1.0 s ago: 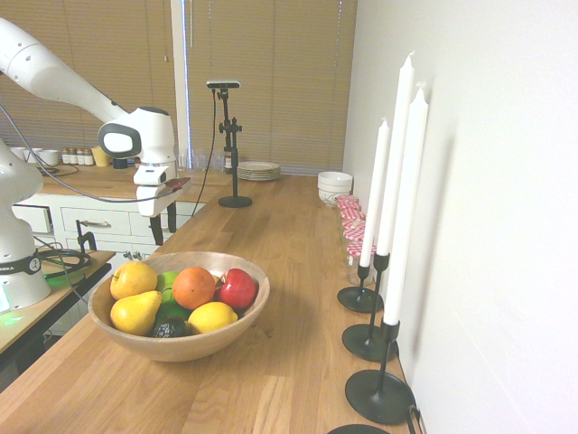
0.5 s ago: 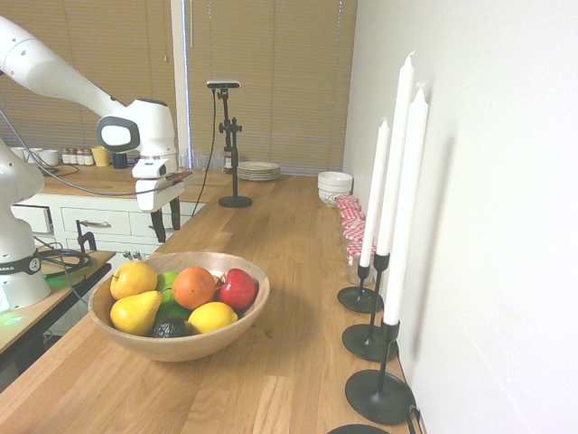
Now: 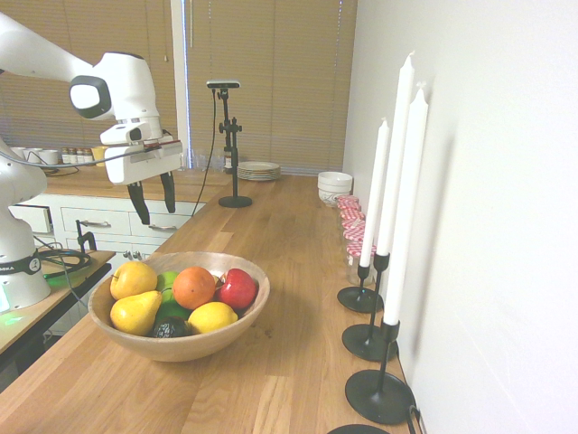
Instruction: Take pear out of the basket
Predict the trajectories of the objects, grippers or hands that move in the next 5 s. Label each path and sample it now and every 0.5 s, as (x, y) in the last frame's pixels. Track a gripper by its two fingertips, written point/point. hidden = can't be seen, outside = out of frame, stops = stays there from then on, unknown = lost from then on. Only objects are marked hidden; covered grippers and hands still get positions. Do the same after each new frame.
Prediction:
yellow apple-shaped fruit: (134, 282) (134, 282) (134, 286) (135, 289) (136, 292) (138, 295) stops
robot gripper: (146, 224)/(172, 212) (92, 250)/(129, 231) (94, 282)/(134, 261) (103, 286)/(136, 269) (115, 282)/(138, 271) (126, 279)/(139, 274) (129, 276)/(139, 271) (129, 273)/(139, 268) (126, 274)/(144, 265) (120, 290)/(151, 272) (120, 305)/(157, 283)

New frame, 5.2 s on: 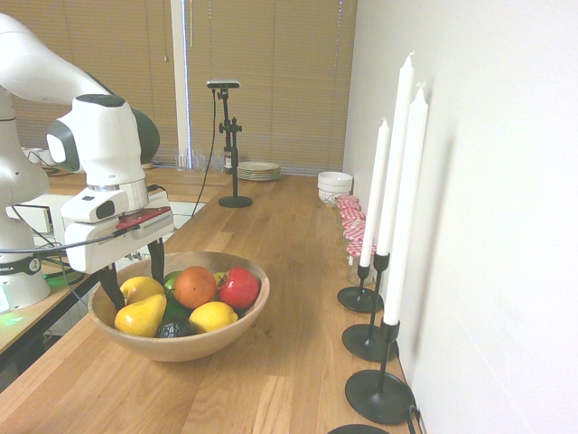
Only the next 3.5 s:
yellow apple-shaped fruit: (141, 297) (141, 297) (154, 258) (166, 218) (200, 215) (221, 222) (221, 245) (220, 245)
robot gripper: (122, 310)/(158, 288) (125, 308)/(157, 288) (140, 265)/(168, 248) (154, 222)/(179, 207) (194, 218)/(208, 204) (218, 225)/(226, 212) (219, 249)/(227, 236) (218, 250)/(227, 234)

